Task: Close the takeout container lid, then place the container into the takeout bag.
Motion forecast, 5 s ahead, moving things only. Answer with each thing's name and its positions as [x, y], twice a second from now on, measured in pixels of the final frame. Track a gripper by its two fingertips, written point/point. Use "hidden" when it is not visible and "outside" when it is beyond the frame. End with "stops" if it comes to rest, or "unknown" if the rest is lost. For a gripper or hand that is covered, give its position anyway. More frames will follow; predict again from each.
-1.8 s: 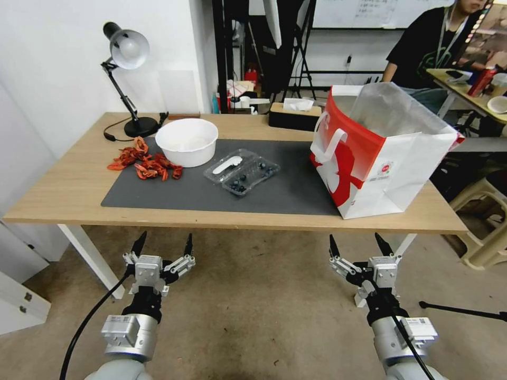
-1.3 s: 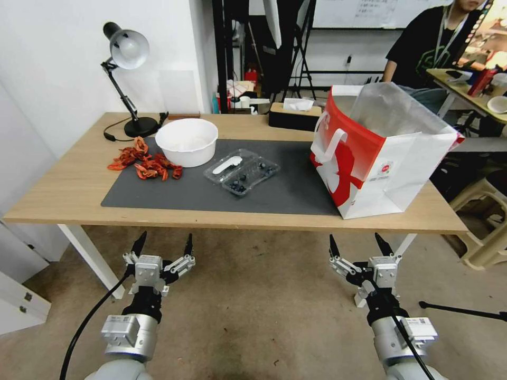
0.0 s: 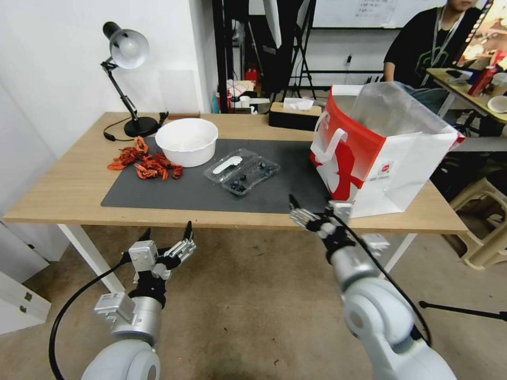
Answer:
robot's right gripper: [323, 196]/[289, 195] [286, 185]/[254, 185] [272, 183]/[241, 184] [271, 186]/[240, 186] [278, 191]/[247, 191] [290, 191]/[259, 191] [306, 188]/[275, 186] [306, 165]/[273, 162] [335, 182]/[291, 191] [348, 232]/[303, 237] [347, 236]/[303, 239]

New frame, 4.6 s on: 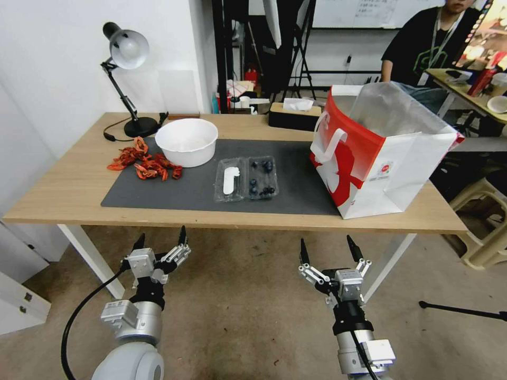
clear plastic clamshell container: [246, 178] [246, 178] [246, 178] [246, 178] [246, 178] [246, 177] [247, 173] [255, 172] [259, 172] stops
robot's left gripper: [146, 235]/[184, 227] [149, 226]/[186, 219] [192, 208]/[218, 199] [234, 209]/[243, 183] [242, 206]/[250, 178] [235, 201]/[243, 174] [231, 189]/[247, 170] [237, 172]/[259, 161] [252, 172]/[270, 157] [259, 179]/[267, 163] [264, 185]/[266, 182]
robot's right gripper: [347, 237]/[302, 241] [347, 236]/[303, 239] [350, 236]/[306, 239] [352, 238]/[309, 239] stops

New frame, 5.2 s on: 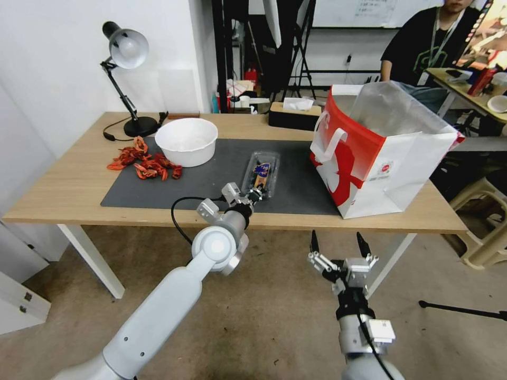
clear plastic clamshell container: [261, 174] [261, 174] [261, 174] [261, 174] [261, 174] [261, 176] [262, 176] [260, 175] [260, 174] [266, 153] [318, 95]
robot's left gripper: [264, 186]/[264, 186] [264, 186]/[265, 186] [263, 185]/[263, 185] [262, 185]/[262, 185] [262, 185]/[262, 185] [259, 184]/[259, 184] [231, 173]/[238, 171] [177, 187]/[206, 188] [156, 216]/[193, 217] [152, 226]/[188, 225] [150, 223]/[187, 222]
robot's right gripper: [356, 234]/[314, 233] [344, 209]/[309, 203] [314, 186]/[288, 174] [289, 181]/[266, 168] [276, 179]/[265, 173] [269, 176]/[269, 176] [269, 177]/[269, 176] [268, 176]/[268, 176] [269, 174]/[269, 174] [271, 157]/[271, 157] [327, 87]/[327, 87]

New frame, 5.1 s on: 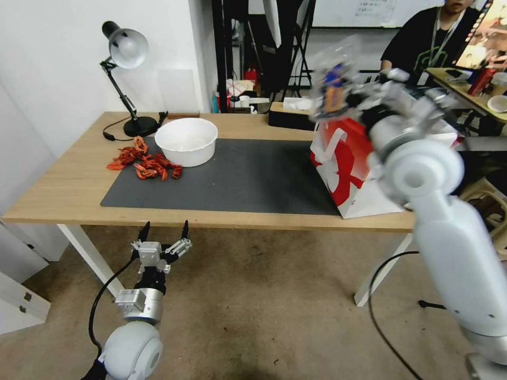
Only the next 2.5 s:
clear plastic clamshell container: [334, 80] [379, 95] [375, 127] hidden hidden hidden
robot's right gripper: [354, 75]/[354, 75] [401, 89]/[398, 87] [408, 79]/[387, 67] [346, 113]/[312, 119] [354, 174]/[312, 184] [361, 207]/[320, 212]

